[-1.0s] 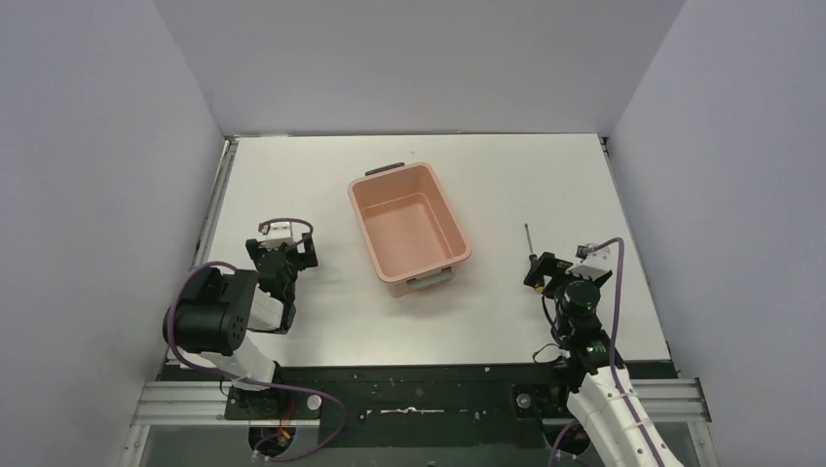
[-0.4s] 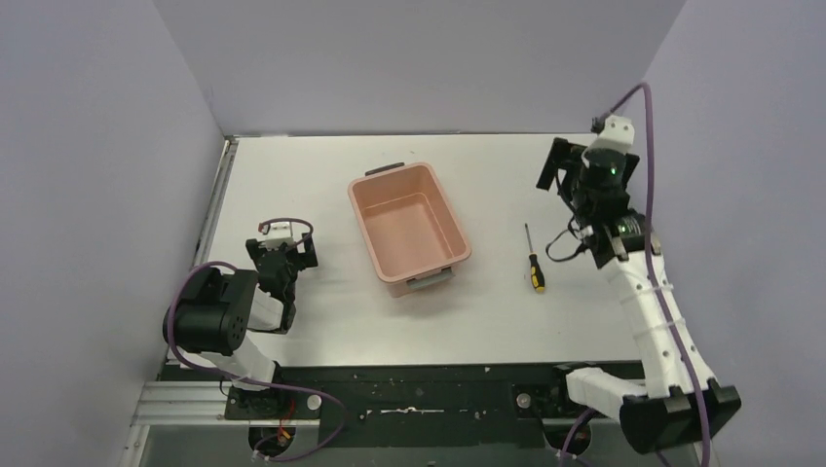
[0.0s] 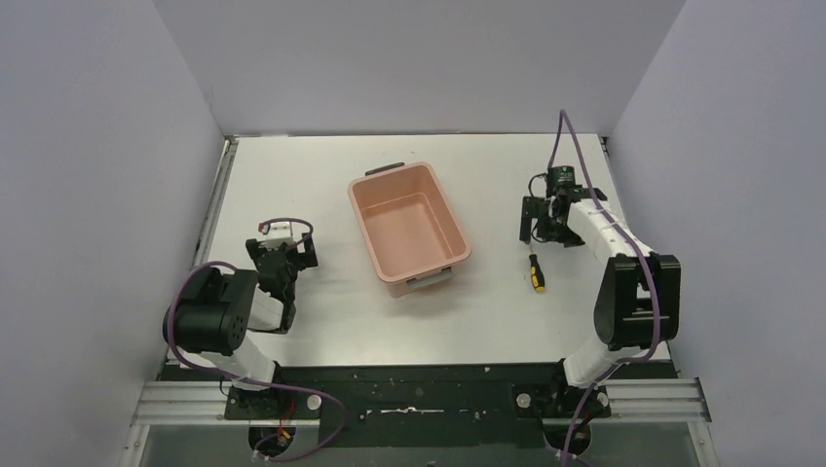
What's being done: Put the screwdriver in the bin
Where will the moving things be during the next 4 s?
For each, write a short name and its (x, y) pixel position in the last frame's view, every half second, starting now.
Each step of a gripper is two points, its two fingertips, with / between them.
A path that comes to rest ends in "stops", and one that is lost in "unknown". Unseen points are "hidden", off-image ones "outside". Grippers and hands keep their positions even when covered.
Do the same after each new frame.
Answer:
black and yellow screwdriver: (533, 258) (533, 257) (553, 166) (424, 168) (408, 240) hidden (412, 245) stops
right gripper: (524, 240)/(573, 244) (529, 261)/(544, 262) (548, 181)/(559, 181) (424, 186)/(435, 184) (406, 248)/(416, 245) (407, 259)/(418, 255) (375, 233)/(439, 216) (477, 209)/(546, 208) (516, 246)/(580, 254)

